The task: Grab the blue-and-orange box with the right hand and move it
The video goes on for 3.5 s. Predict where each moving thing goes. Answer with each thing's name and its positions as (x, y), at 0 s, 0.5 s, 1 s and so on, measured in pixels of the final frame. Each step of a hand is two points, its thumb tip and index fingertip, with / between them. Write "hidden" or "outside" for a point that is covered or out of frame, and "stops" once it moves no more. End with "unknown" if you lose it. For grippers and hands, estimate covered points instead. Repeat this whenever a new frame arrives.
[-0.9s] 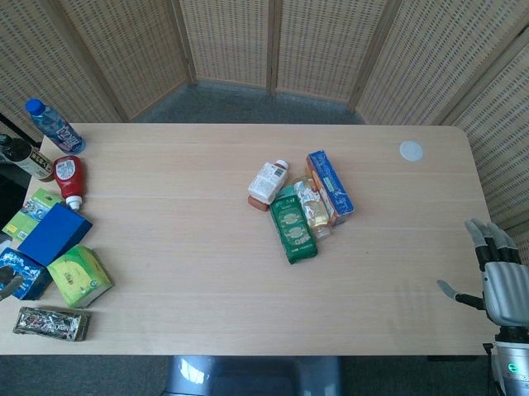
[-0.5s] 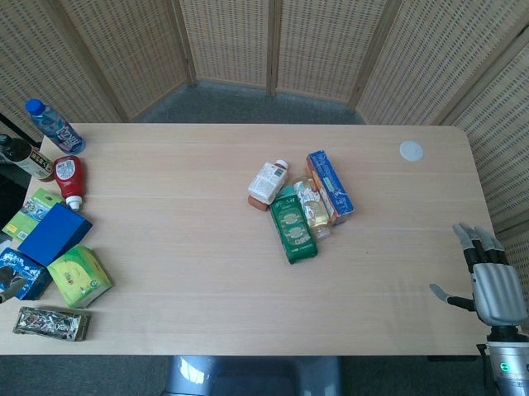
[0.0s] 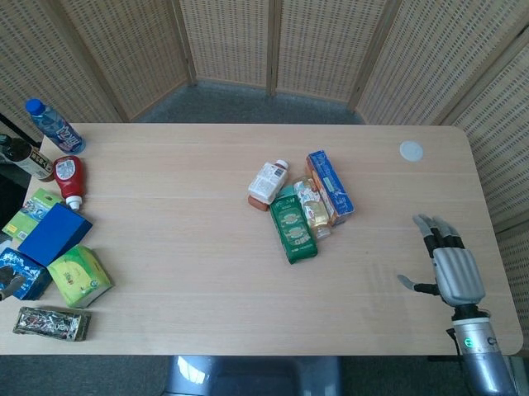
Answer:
blue-and-orange box: (330, 187) (330, 187) (330, 187) (330, 187) (330, 187) (329, 187) (329, 186) (328, 173)
right robot hand: (398, 276)/(415, 217) (355, 244)/(366, 191) (327, 229)/(345, 181) (329, 214)/(349, 169) (328, 208)/(348, 164) (331, 211)/(344, 177) (336, 209)/(345, 179) (340, 197)/(349, 166)

